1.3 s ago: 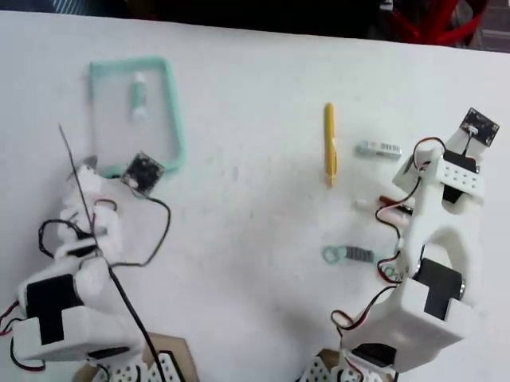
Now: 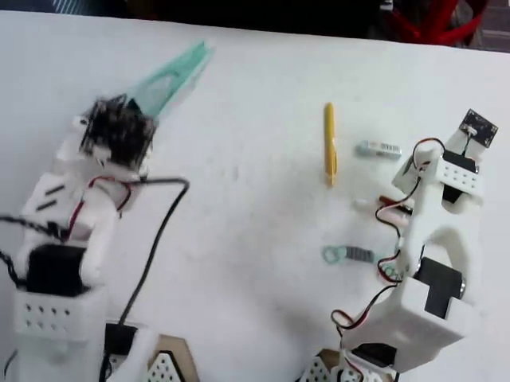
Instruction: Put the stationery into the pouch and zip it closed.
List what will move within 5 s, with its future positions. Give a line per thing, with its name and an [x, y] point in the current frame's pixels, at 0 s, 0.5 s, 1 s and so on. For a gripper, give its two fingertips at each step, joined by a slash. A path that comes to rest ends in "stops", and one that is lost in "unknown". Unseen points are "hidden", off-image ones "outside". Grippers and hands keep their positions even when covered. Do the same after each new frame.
translucent teal-edged zipper pouch: [155, 102] [193, 122] [230, 143] [267, 163] [258, 161] [249, 158] [242, 157] [246, 159] [249, 162] [254, 173] [251, 179]
yellow pen: [330, 145] [330, 145] [330, 145] [330, 145] [330, 145] [330, 145] [331, 145] [334, 144] [337, 144] [349, 116] [357, 94]
left gripper: [125, 95]/[134, 99] [164, 111]/[172, 115] [204, 126]/[211, 131] [243, 141]/[249, 147] [235, 136]/[242, 142] [227, 131]/[234, 136] [222, 128]/[229, 133] [227, 133]/[234, 138] [233, 138]/[240, 142] [240, 152]/[247, 157] [238, 158]/[245, 162]
right gripper: [418, 164]/[438, 173] [418, 164]/[438, 173] [418, 164]/[438, 173] [418, 164]/[438, 173] [383, 151]/[406, 156] [348, 138]/[373, 140] [322, 128]/[346, 128] [328, 130]/[344, 131] [334, 133]/[343, 134] [346, 98]/[357, 99] [355, 70]/[369, 71]

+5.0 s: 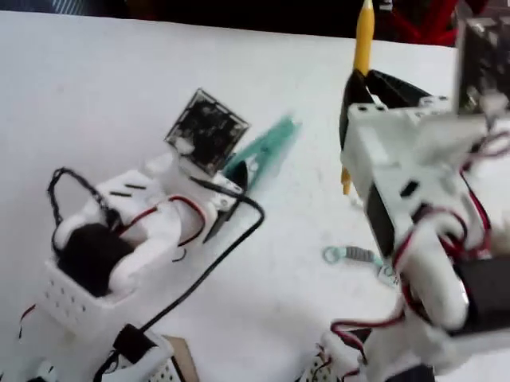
translucent teal-edged zipper pouch: [251, 179] [247, 190] [244, 201] [240, 212] [240, 211] [241, 211] [242, 209] [244, 207] [244, 206] stops
yellow pen: [357, 94] [329, 99] [301, 104] [273, 109] [266, 106] [259, 102] [261, 115] [258, 121] [253, 122] stops
left gripper: [238, 158]/[245, 162] [238, 161]/[247, 167] [238, 164]/[248, 172] [237, 167]/[249, 177] [235, 167]/[247, 177] [233, 167]/[245, 178] [234, 168]/[249, 179] [164, 161]/[208, 177] [117, 167]/[177, 185] [126, 200]/[183, 222] [147, 219]/[214, 251]
right gripper: [355, 70]/[369, 71] [328, 79]/[342, 79] [301, 87]/[314, 86] [274, 95]/[287, 94] [267, 88]/[279, 87] [260, 81]/[271, 80] [263, 91]/[271, 90] [265, 105]/[272, 105] [274, 111]/[281, 112] [293, 110]/[299, 110] [301, 108]/[307, 109]

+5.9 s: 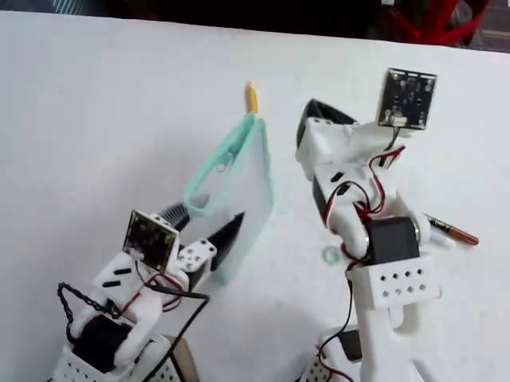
translucent teal-edged zipper pouch: [231, 197] [180, 179] [167, 178] [168, 178] [170, 182] stops
yellow pen: [253, 122] [253, 122] [253, 122] [255, 122] [268, 109] [273, 65] [222, 59] [171, 72] [148, 86] [129, 98] [128, 98]
left gripper: [209, 196]/[245, 212] [152, 179]/[186, 182] [146, 174]/[175, 174] [148, 174]/[183, 176] [154, 177]/[204, 186] [154, 181]/[204, 190] [155, 188]/[204, 197] stops
right gripper: [311, 99]/[316, 99] [283, 107]/[298, 103] [244, 120]/[266, 116] [250, 134]/[268, 131] [265, 128]/[275, 125] [271, 96]/[284, 93] [224, 105]/[240, 99] [178, 124]/[192, 115] [156, 134]/[169, 125] [138, 142]/[150, 132] [136, 142]/[150, 131]

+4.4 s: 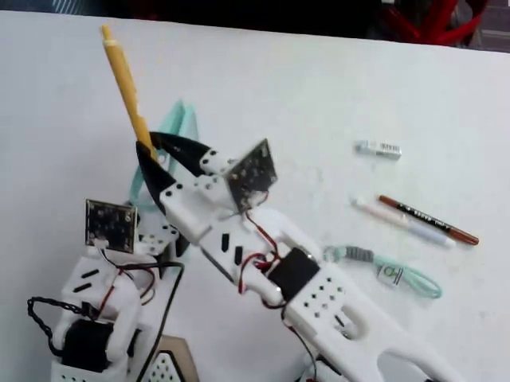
translucent teal-edged zipper pouch: [170, 182] [170, 182] [170, 182] [171, 182] [176, 182] [180, 182] [176, 183] stops
yellow pen: [130, 98] [128, 98] [126, 99] [135, 99] [145, 104] [155, 117] [171, 129] [187, 137] stops
right gripper: [138, 142]/[151, 132] [137, 142]/[150, 131] [135, 142]/[149, 131] [145, 142]/[157, 132] [154, 147]/[167, 138] [160, 158]/[173, 147] [160, 163]/[172, 151] [171, 158]/[177, 152] [236, 48]/[243, 45] [237, 50]/[244, 47] [226, 56]/[243, 52]

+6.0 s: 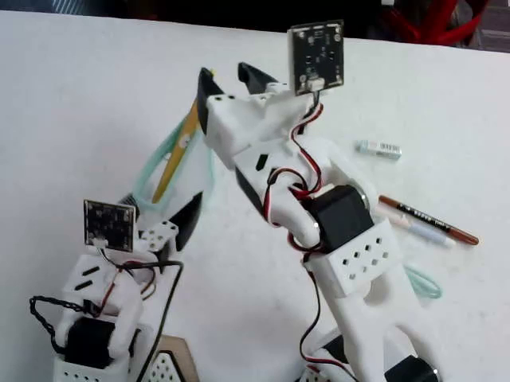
translucent teal-edged zipper pouch: [176, 184] [176, 184] [177, 184] [172, 184] [171, 181] [168, 180] stops
left gripper: [153, 182]/[202, 191] [153, 182]/[202, 191] [154, 182]/[204, 192] [153, 182]/[202, 192] [154, 186]/[204, 197] [143, 179]/[193, 186] [139, 177]/[189, 181] stops
right gripper: [203, 68]/[241, 63] [189, 84]/[215, 84] [189, 79]/[206, 79] [141, 137]/[151, 133] [175, 129]/[219, 112] [256, 137]/[298, 131] [285, 149]/[323, 147] [269, 161]/[303, 159] [260, 167]/[292, 165] stops

